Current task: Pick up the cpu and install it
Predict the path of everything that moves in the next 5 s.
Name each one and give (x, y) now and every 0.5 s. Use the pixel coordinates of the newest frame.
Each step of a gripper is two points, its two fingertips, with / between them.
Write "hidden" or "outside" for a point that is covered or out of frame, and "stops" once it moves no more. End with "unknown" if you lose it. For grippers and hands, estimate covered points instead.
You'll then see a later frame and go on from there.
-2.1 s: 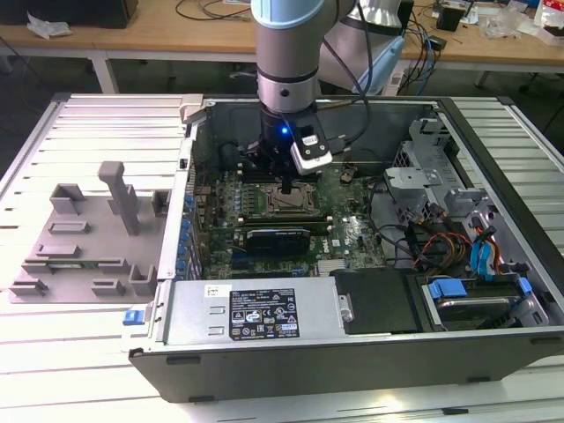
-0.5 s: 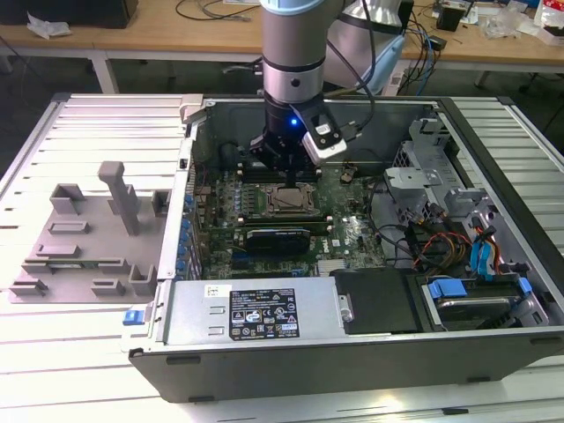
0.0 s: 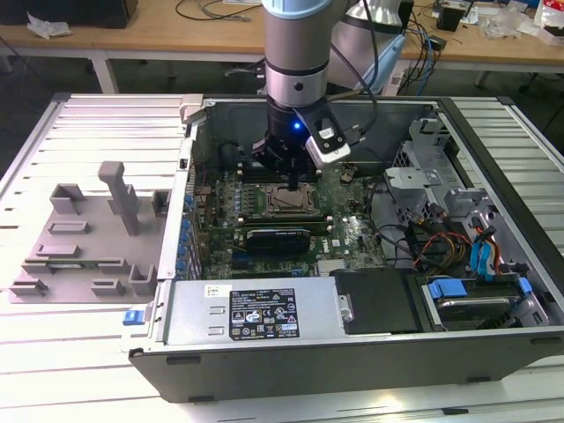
gripper: (294, 189)/(293, 189) (294, 194)/(294, 194) (294, 197)/(294, 197) (295, 203)/(295, 203) (291, 207)/(290, 207) (290, 207)/(290, 208) (289, 210)/(289, 211) stops

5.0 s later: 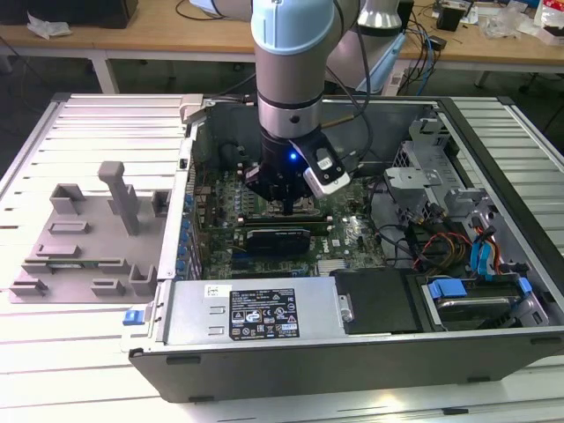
gripper: (289, 213)/(288, 213) (288, 214)/(288, 214) (288, 215)/(288, 215) (288, 215)/(288, 216) (288, 216)/(287, 216) (286, 216)/(286, 216) (280, 216)/(280, 216) (276, 216)/(275, 216) stops

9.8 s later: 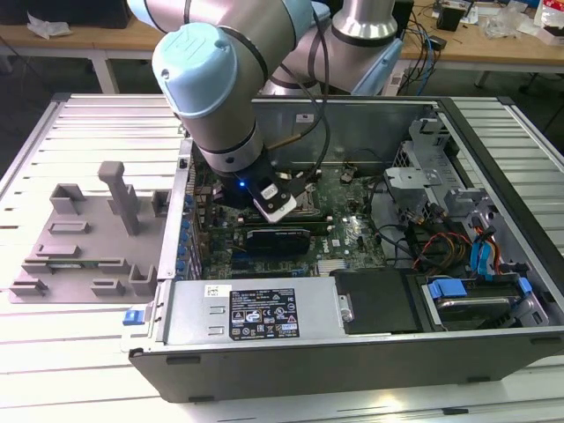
gripper: (266, 213)/(265, 213) (265, 213)/(265, 213) (265, 213)/(265, 213) (265, 214)/(265, 214) (265, 213)/(265, 213) (266, 210)/(265, 210) (267, 205)/(267, 205) (285, 202)/(284, 202) (291, 201)/(290, 201) (288, 204)/(288, 204) (289, 196)/(288, 196)

